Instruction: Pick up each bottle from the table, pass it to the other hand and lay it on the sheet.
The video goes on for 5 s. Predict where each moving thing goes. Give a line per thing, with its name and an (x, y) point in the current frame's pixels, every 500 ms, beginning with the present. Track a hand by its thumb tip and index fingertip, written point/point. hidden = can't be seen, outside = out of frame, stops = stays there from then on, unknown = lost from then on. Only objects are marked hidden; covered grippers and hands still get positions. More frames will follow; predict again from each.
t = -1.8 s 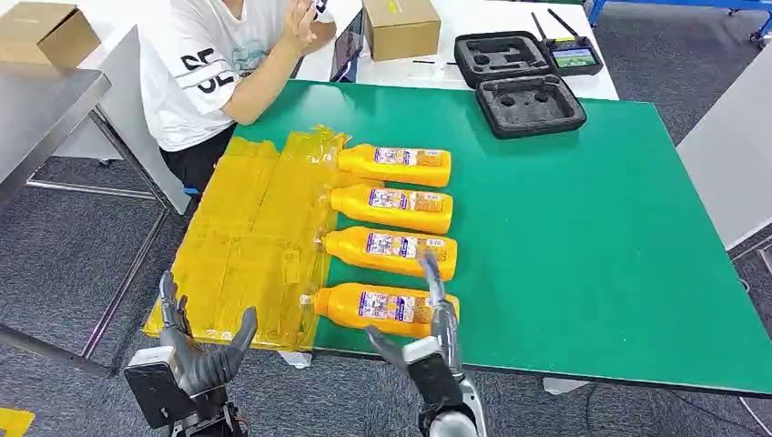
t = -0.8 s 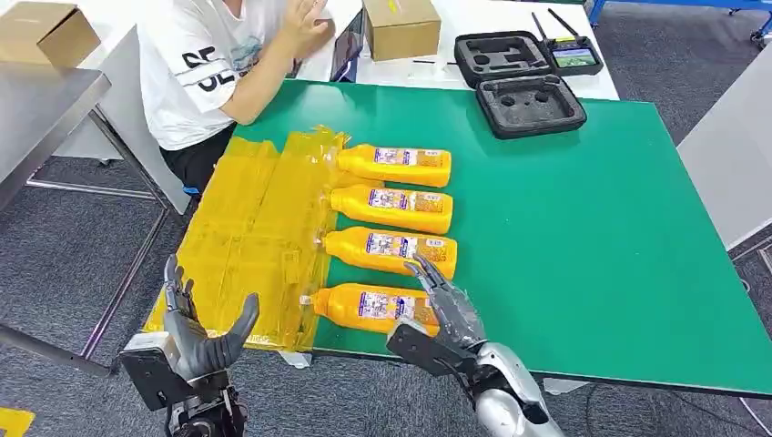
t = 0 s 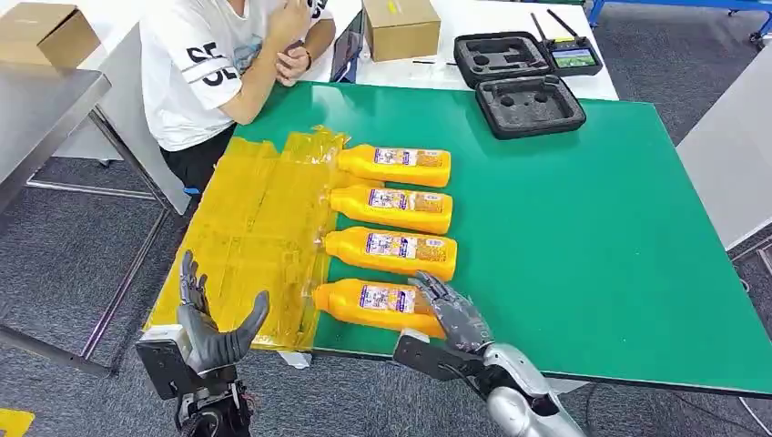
orange juice bottle: (385, 307) (384, 308) (383, 310) (384, 305) (382, 300) (365, 296) (367, 264) (362, 262) (344, 271) (327, 281) (308, 287)
left robot hand: (264, 292)/(188, 251) (267, 295)/(194, 254) (268, 295)/(195, 254) (268, 295)/(196, 255) (268, 296)/(197, 256) (264, 294)/(195, 255) (259, 290)/(198, 244) (280, 296)/(236, 235) (290, 304)/(252, 248) (300, 312)/(268, 261) (317, 313)/(292, 259)
right robot hand: (404, 334)/(411, 276) (410, 333)/(421, 275) (403, 331)/(412, 272) (403, 330)/(408, 276) (404, 331)/(403, 281) (399, 337)/(395, 281) (387, 319)/(402, 261) (379, 319)/(398, 260) (365, 329)/(379, 268) (350, 338)/(361, 275) (335, 345)/(343, 281)
human hand on the left: (306, 11)/(302, 1) (309, 21)/(303, 11) (308, 22)/(302, 12) (303, 21)/(297, 11) (303, 24)/(300, 18) (318, 43)/(330, 47) (325, 55)/(336, 57) stops
human hand on the right: (287, 51)/(277, 63) (294, 53)/(286, 62) (295, 53)/(286, 62) (293, 54)/(283, 63) (282, 53)/(272, 62) (255, 50)/(246, 60) (271, 65)/(261, 77) stops

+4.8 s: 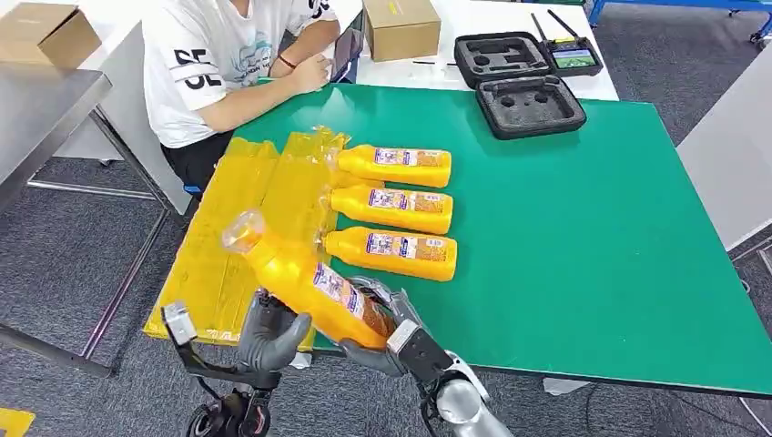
orange juice bottle: (316, 287) (297, 286) (287, 303) (283, 309) (279, 287) (243, 240) (227, 204) (218, 210) (199, 218) (198, 229) (204, 243)
left robot hand: (306, 316)/(277, 268) (332, 309)/(315, 245) (315, 307)/(297, 252) (308, 310)/(293, 268) (310, 296)/(278, 265) (264, 252)/(233, 215) (233, 228)/(250, 175) (232, 237)/(257, 190) (215, 244)/(240, 201) (214, 254)/(237, 211) (220, 267)/(239, 223)
right robot hand: (341, 344)/(350, 280) (324, 346)/(333, 282) (320, 357)/(323, 293) (316, 365)/(321, 301) (324, 349)/(336, 270) (366, 319)/(367, 228) (394, 310)/(377, 209) (391, 308)/(371, 209) (393, 311)/(369, 218) (391, 317)/(363, 226) (385, 323)/(355, 233)
human hand on the left: (323, 57)/(332, 62) (328, 59)/(343, 58) (322, 62)/(330, 66) (323, 63)/(333, 68) (323, 63)/(332, 68) (322, 63)/(331, 68) (322, 63)/(331, 68) (323, 63)/(331, 68) (324, 63)/(334, 67) (319, 59)/(331, 62) (306, 51)/(317, 54)

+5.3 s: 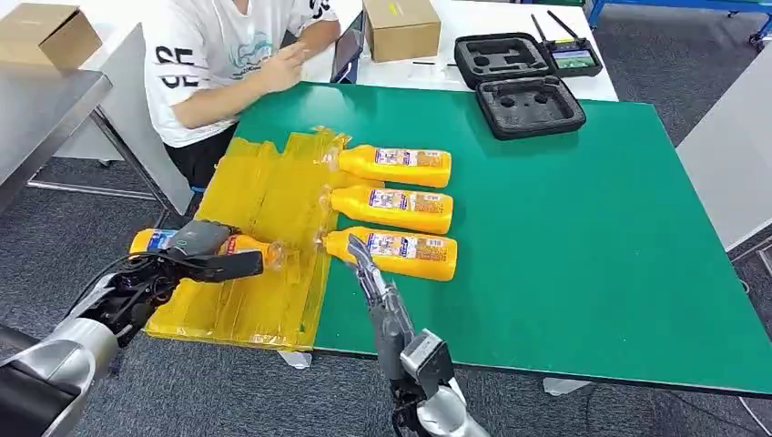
orange juice bottle: (207, 251) (217, 254) (219, 259) (218, 261) (215, 261) (235, 211) (259, 148) (269, 138) stops
left robot hand: (224, 275)/(240, 231) (233, 286)/(259, 227) (253, 284)/(267, 227) (249, 248)/(281, 209) (224, 192)/(209, 153) (211, 196)/(169, 159) (203, 217)/(141, 183) (216, 225)/(142, 191) (215, 234)/(145, 198) (216, 241)/(147, 202) (212, 250)/(141, 213)
right robot hand: (381, 326)/(351, 237) (380, 326)/(350, 238) (381, 323)/(347, 237) (378, 316)/(348, 234) (351, 318)/(349, 230) (377, 306)/(390, 229) (419, 290)/(443, 228) (420, 281)/(446, 222) (397, 286)/(409, 218) (377, 293)/(375, 223) (385, 290)/(384, 220)
human hand on the left: (298, 46)/(309, 50) (251, 100)/(265, 111) (199, 206)/(173, 223) (186, 228)/(156, 252) (172, 229)/(160, 254) (192, 191)/(184, 213) (221, 144)/(214, 162) (257, 71)/(268, 80) (300, 61)/(310, 68) (325, 56)/(335, 62) (327, 57)/(340, 59)

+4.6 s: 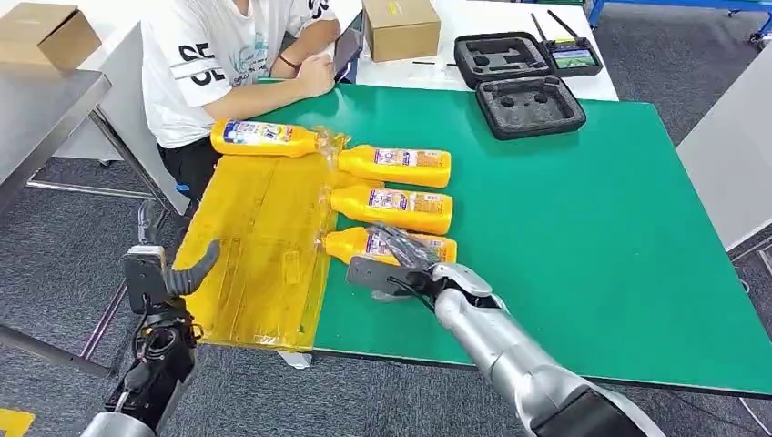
orange juice bottle: (390, 252) (394, 255) (396, 256) (397, 256) (398, 258) (399, 258) (370, 232) (358, 224) (350, 237) (335, 256) (328, 268)
left robot hand: (216, 241)/(147, 202) (211, 252)/(139, 215) (208, 257)/(136, 221) (206, 260)/(136, 222) (205, 261)/(135, 225) (206, 260)/(136, 225) (220, 262)/(160, 226) (251, 274)/(210, 231) (286, 277)/(259, 224) (315, 271)/(296, 209) (332, 270)/(318, 207)
right robot hand: (374, 295)/(369, 226) (388, 289)/(387, 219) (394, 286)/(396, 216) (399, 290)/(399, 223) (411, 291)/(410, 227) (414, 281)/(410, 234) (386, 270)/(390, 217) (372, 272)/(384, 216) (364, 287)/(377, 231) (354, 304)/(364, 249) (348, 316)/(357, 260)

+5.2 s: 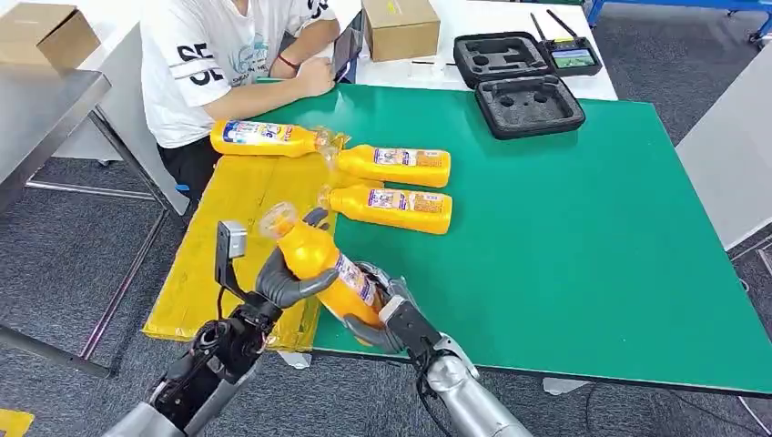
orange juice bottle: (327, 272) (324, 269) (320, 269) (294, 250) (199, 182) (218, 196) (236, 209) (245, 225) (257, 237) (250, 243) (237, 249)
orange juice bottle: (388, 208) (388, 208) (388, 208) (388, 208) (388, 208) (388, 208) (388, 208) (395, 224) (410, 264) (414, 299) (415, 303)
orange juice bottle: (391, 164) (391, 164) (391, 164) (391, 164) (391, 164) (391, 164) (391, 164) (391, 164) (391, 164) (398, 190) (410, 232)
left robot hand: (335, 272)/(323, 210) (338, 269)/(335, 225) (334, 268)/(329, 231) (313, 245)/(293, 214) (236, 180)/(163, 159) (242, 212)/(222, 178) (247, 245)/(281, 197) (255, 253)/(288, 212) (264, 261)/(297, 218) (266, 271)/(291, 225) (259, 277)/(281, 231)
right robot hand: (346, 319)/(356, 263) (345, 316)/(357, 262) (339, 316)/(353, 260) (347, 311)/(371, 235) (385, 275)/(405, 199) (392, 278)/(403, 192) (399, 280)/(402, 185) (397, 273)/(393, 183) (390, 273)/(385, 183) (383, 269)/(375, 185) (375, 268)/(364, 186)
human hand on the left: (324, 58)/(333, 63) (324, 57)/(333, 62) (332, 48)/(349, 48) (328, 52)/(341, 54) (327, 53)/(339, 57) (324, 53)/(335, 58) (322, 53)/(332, 59) (331, 89)/(332, 99) (392, 250)/(379, 279) (397, 262)/(390, 296) (412, 239)/(404, 267)

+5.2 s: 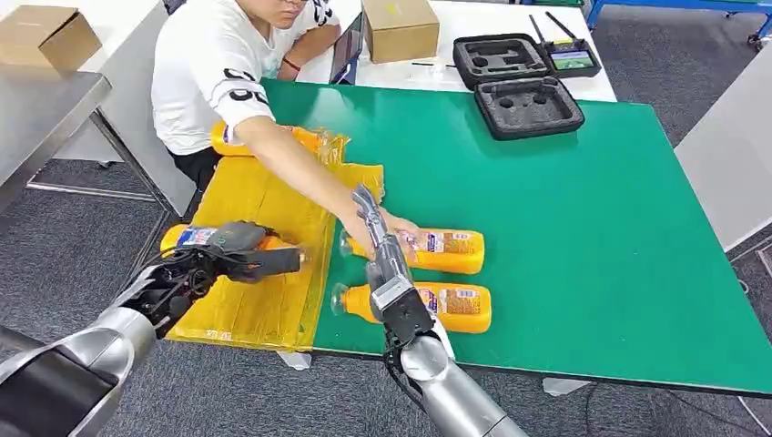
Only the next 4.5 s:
orange juice bottle: (232, 251) (237, 261) (238, 246) (243, 210) (252, 188) (261, 166) stops
orange juice bottle: (415, 305) (415, 305) (415, 305) (415, 305) (415, 305) (415, 304) (416, 303) (417, 289) (402, 289) (380, 292)
left robot hand: (256, 279)/(276, 233) (277, 276)/(290, 225) (266, 234)/(250, 189) (225, 204)/(174, 153) (206, 221)/(138, 179) (187, 239)/(101, 206) (194, 245)/(107, 209) (200, 247)/(115, 211) (203, 247)/(119, 211) (204, 247)/(122, 211)
right robot hand: (372, 267)/(359, 187) (368, 267)/(356, 189) (363, 272)/(351, 194) (366, 285)/(358, 208) (386, 306)/(386, 232) (406, 327)/(415, 257) (411, 327)/(428, 260) (418, 318)/(435, 263) (420, 320)/(417, 268) (407, 330)/(396, 272)
human hand on the left: (419, 231)/(409, 256) (295, 196)/(283, 216) (217, 216)/(179, 240) (224, 167)/(192, 190) (240, 91)/(227, 104) (257, 16)/(261, 17) (312, 38)/(322, 41) (323, 54)/(333, 59) stops

